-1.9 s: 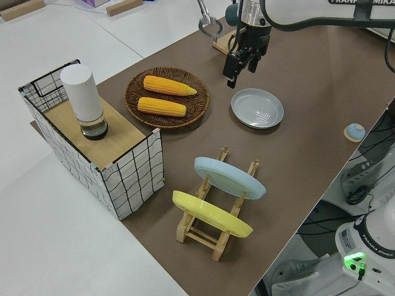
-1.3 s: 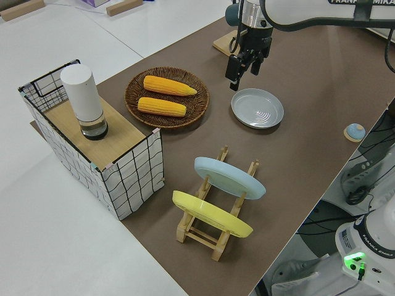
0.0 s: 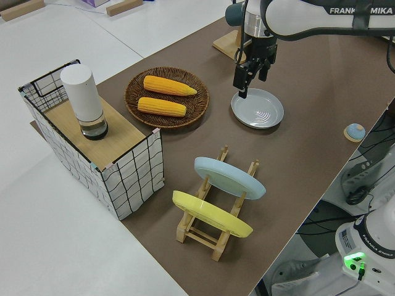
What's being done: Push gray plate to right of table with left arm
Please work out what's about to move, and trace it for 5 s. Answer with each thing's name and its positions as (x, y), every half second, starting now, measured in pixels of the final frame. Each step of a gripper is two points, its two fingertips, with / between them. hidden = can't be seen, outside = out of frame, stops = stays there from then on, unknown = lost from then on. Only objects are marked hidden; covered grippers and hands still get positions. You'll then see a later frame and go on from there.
gray plate: (257, 109) (257, 109) (257, 109) (257, 109) (257, 109) (257, 108) (257, 107) (257, 106) (268, 96) (281, 88) (295, 81)
black robot gripper: (243, 97)/(262, 80) (243, 108)/(262, 91) (243, 118)/(261, 102) (239, 123)/(257, 107) (234, 127)/(251, 112) (235, 125)/(248, 113) (237, 122)/(246, 114) (240, 119)/(244, 115) (254, 111)/(258, 108) (271, 104)/(273, 101) (287, 96)/(290, 93)

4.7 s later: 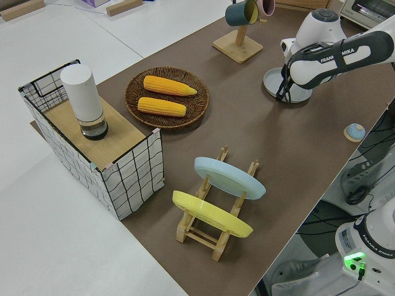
gray plate: (288, 85) (301, 78) (315, 70) (328, 63) (331, 61) (334, 60) stops
black robot gripper: (278, 101)/(281, 97) (295, 93)/(297, 90) (312, 85)/(314, 82) (328, 78)/(330, 75) (331, 77)/(335, 73) (334, 76)/(340, 72) (336, 74)/(344, 69) (327, 63)/(336, 57) (300, 46)/(309, 37) (275, 36)/(287, 25) (261, 39)/(276, 28)

